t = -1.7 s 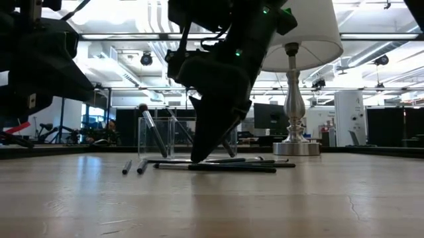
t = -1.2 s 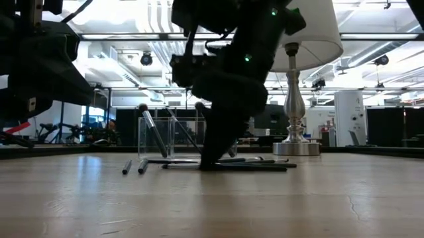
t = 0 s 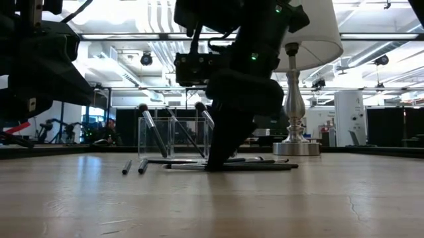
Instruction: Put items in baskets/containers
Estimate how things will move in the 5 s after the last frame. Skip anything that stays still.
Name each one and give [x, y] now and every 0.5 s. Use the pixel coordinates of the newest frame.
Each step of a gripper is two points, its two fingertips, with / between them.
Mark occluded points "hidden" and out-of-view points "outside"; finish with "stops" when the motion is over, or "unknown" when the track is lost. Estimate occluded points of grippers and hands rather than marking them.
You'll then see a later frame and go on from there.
black makeup brush with long silver ferrule: [227, 167] [228, 167] [229, 167] [227, 168] [226, 168] [222, 167] [218, 165] [213, 163] [215, 166] [218, 168] [219, 168]
robot's left gripper: [86, 98]/[88, 90] [86, 98]/[88, 90] [86, 98]/[88, 90] [102, 84]/[102, 76] [146, 140]/[146, 138] [157, 148]/[156, 146] [154, 155]/[152, 153] [153, 159]/[151, 158] [158, 155]/[156, 154] stops
robot's right gripper: [213, 172]/[213, 169] [230, 185]/[230, 181] [235, 184]/[235, 184] [229, 176]/[229, 176] [223, 172]/[223, 172] [210, 165]/[210, 165] [208, 163]/[208, 163] [201, 160]/[201, 160] [198, 158]/[198, 158] [213, 170]/[213, 170] [223, 133]/[224, 131]

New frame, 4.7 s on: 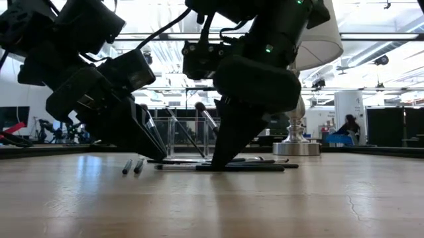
black makeup brush with long silver ferrule: [219, 168] [219, 168] [219, 168] [218, 168] [215, 168] [215, 168] [213, 168] [209, 168] [197, 168] [194, 168] [193, 168]
black and silver makeup brush: [139, 166] [140, 166] [141, 166] [141, 166] [141, 166] [141, 166] [140, 166] [137, 167] [131, 167] [129, 167] [126, 167]
robot's left gripper: [160, 156]/[157, 156] [161, 159]/[158, 159] [159, 168]/[156, 168] [158, 171]/[156, 171] [159, 171]/[156, 171] [162, 168]/[160, 167] [166, 154]/[165, 152] [154, 165]/[152, 164] [146, 177]/[143, 177] [142, 181]/[142, 181] [147, 167]/[147, 167]
robot's right gripper: [215, 170]/[216, 168] [248, 140]/[248, 138] [272, 148]/[270, 146] [272, 171]/[270, 169] [274, 177]/[271, 175] [280, 185]/[280, 185] [268, 176]/[268, 176] [266, 176]/[265, 176] [252, 172]/[252, 172] [248, 170]/[248, 170] [247, 169]/[247, 169]

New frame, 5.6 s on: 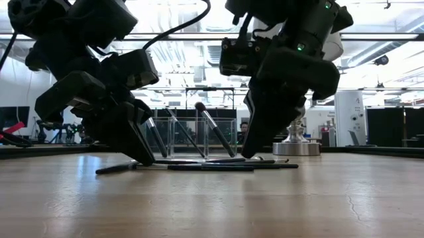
robot's left gripper: [147, 162]/[147, 162] [148, 162]/[148, 162] [147, 164]/[147, 164] [148, 164]/[148, 164] [148, 164]/[148, 164] [148, 164]/[148, 164] [148, 164]/[148, 164] [149, 162]/[149, 162] [146, 154]/[142, 153] [144, 169]/[140, 171] [137, 179]/[137, 179]
robot's right gripper: [246, 158]/[245, 158] [252, 163]/[250, 161] [249, 162]/[250, 162] [246, 164]/[246, 165] [245, 167]/[245, 167] [244, 165]/[244, 166] [244, 166]/[244, 166] [253, 174]/[254, 174] [254, 175]/[254, 175] [251, 174]/[251, 174] [246, 171]/[247, 171]

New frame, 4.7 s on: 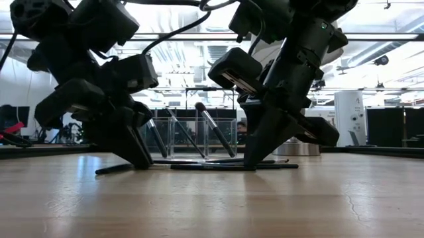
black makeup brush with long silver ferrule: [194, 168] [190, 167] [189, 167] [188, 167] [187, 168] [187, 168] [194, 168] [204, 168] [218, 170] [224, 170] [235, 170]
robot's left gripper: [139, 180]/[139, 180] [139, 162]/[139, 162] [140, 160]/[140, 160] [148, 153]/[141, 155] [133, 169]/[129, 171] [135, 167]/[134, 167] [138, 163]/[138, 163] [151, 158]/[151, 158] [180, 156]/[180, 156] [147, 154]/[147, 154] [177, 169]/[177, 169]
robot's right gripper: [250, 174]/[250, 174] [241, 168]/[241, 168] [241, 168]/[242, 168] [241, 167]/[242, 167] [220, 154]/[220, 154] [217, 139]/[217, 140] [252, 141]/[253, 141] [252, 148]/[251, 148] stops

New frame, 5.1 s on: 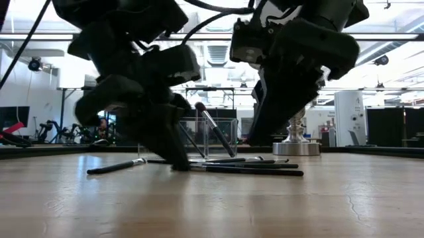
black makeup brush with long silver ferrule: [237, 171] [237, 171] [240, 171] [240, 171] [240, 171] [246, 171] [246, 171] [246, 171] [244, 171] [242, 172] [231, 169]
robot's left gripper: [184, 165]/[184, 165] [176, 161]/[175, 162] [183, 165]/[183, 165] [161, 161]/[161, 161] [162, 165]/[161, 165] [171, 162]/[171, 162] [168, 163]/[168, 163] [150, 160]/[150, 160] [124, 143]/[124, 143] [107, 146]/[107, 146] [112, 136]/[112, 136]
robot's right gripper: [249, 144]/[246, 145] [228, 132]/[228, 134] [236, 137]/[232, 140] [215, 150]/[216, 150] [211, 142]/[212, 143] [227, 166]/[224, 165] [220, 169]/[219, 167] [221, 195]/[221, 190] [235, 199]/[234, 198] [212, 176]/[212, 176] [195, 147]/[195, 147]

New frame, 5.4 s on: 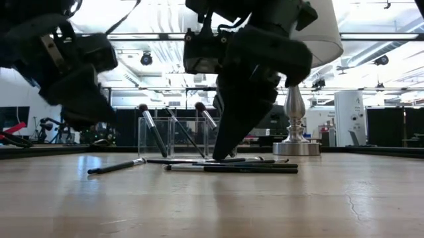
black makeup brush with long silver ferrule: [231, 169] [231, 169] [224, 170] [203, 166] [179, 147] [167, 127] [163, 121] [162, 119] [160, 117] [156, 118] [151, 119]
robot's left gripper: [118, 119]/[118, 119] [155, 151]/[155, 151] [156, 155]/[156, 155] [141, 138]/[141, 138] [113, 128]/[113, 128] [107, 118]/[110, 109] [116, 111]/[121, 99] [121, 108]/[126, 95] [131, 104]/[136, 91] [136, 109]/[141, 96] [142, 104]/[146, 92]
robot's right gripper: [217, 160]/[217, 160] [224, 175]/[222, 172] [228, 192]/[228, 191] [191, 166]/[192, 166] [170, 149]/[171, 149] [153, 121]/[154, 122] [157, 121]/[158, 121] [149, 113]/[149, 113] [146, 109]/[146, 109] stops

